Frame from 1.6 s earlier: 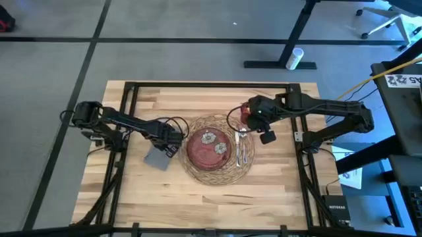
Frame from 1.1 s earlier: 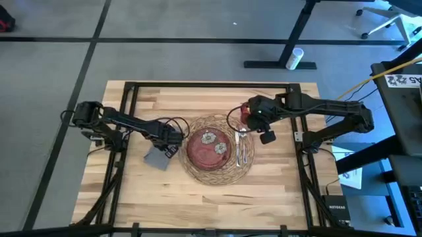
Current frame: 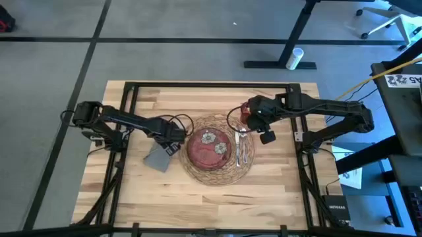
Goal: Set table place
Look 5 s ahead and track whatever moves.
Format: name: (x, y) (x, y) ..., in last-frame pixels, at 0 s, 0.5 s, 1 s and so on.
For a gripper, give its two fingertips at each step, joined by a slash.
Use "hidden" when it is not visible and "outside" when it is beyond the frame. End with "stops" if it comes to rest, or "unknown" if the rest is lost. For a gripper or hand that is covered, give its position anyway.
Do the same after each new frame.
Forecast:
left gripper: (164, 137)/(167, 139) (164, 137)/(167, 139) (165, 136)/(167, 138) (165, 137)/(167, 139) (165, 138)/(167, 140) (164, 137)/(167, 139) (164, 137)/(166, 139) (162, 134)/(164, 136) (159, 149)/(162, 150) stops

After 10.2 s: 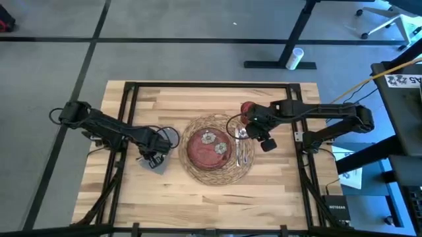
silver fork: (154, 145) (154, 145) (154, 145) (153, 146) (158, 146) (162, 144) (161, 144) (160, 144) (160, 146) (162, 148) (163, 149)
left gripper: (151, 145)/(154, 148) (151, 145)/(154, 147) (152, 145)/(155, 147) (152, 144)/(155, 146) (157, 144)/(160, 146) (160, 143)/(163, 145) (159, 143)/(163, 145) (158, 144)/(161, 146) (158, 146)/(162, 147) (160, 148)/(163, 150) (161, 150)/(164, 150)

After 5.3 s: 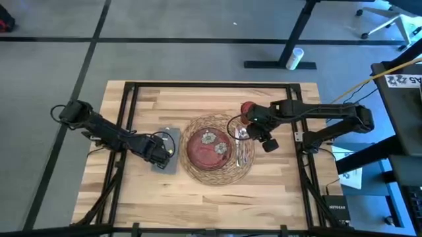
left gripper: (162, 149)/(165, 150) (163, 150)/(166, 151) (162, 147)/(167, 149) (163, 135)/(168, 136) (165, 129)/(168, 130) (166, 132)/(169, 132) (166, 134)/(169, 134) (167, 135)/(169, 135) (170, 135)/(172, 135) (175, 143)/(176, 144) (174, 151)/(174, 152)
right gripper: (251, 124)/(253, 126) (251, 124)/(253, 126) (251, 124)/(253, 126) (251, 124)/(253, 126) (251, 124)/(253, 126) (251, 124)/(253, 126) (251, 124)/(253, 126) (253, 127)/(254, 129) (256, 133)/(257, 135) (255, 142)/(256, 143) (253, 149)/(253, 150)

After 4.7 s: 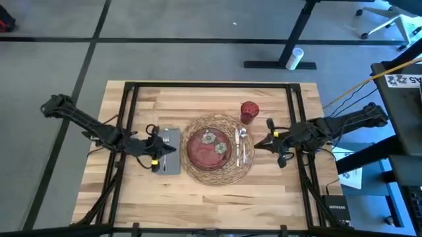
left gripper: (176, 149)/(176, 150) (172, 153)/(172, 154) (167, 154)/(167, 156) (168, 148)/(168, 149) (169, 141)/(169, 143) (169, 142)/(169, 143) (167, 141)/(167, 142) (164, 140)/(164, 141) (163, 138)/(163, 139) (163, 135)/(163, 137) (163, 133)/(163, 134)
right gripper: (253, 146)/(254, 147) (253, 150)/(253, 151) (257, 147)/(257, 149) (260, 137)/(260, 139) (260, 137)/(260, 138) (260, 137)/(260, 138) (261, 139)/(261, 140) (261, 141)/(261, 143) (261, 140)/(261, 141) (261, 131)/(261, 132) (262, 123)/(262, 124)

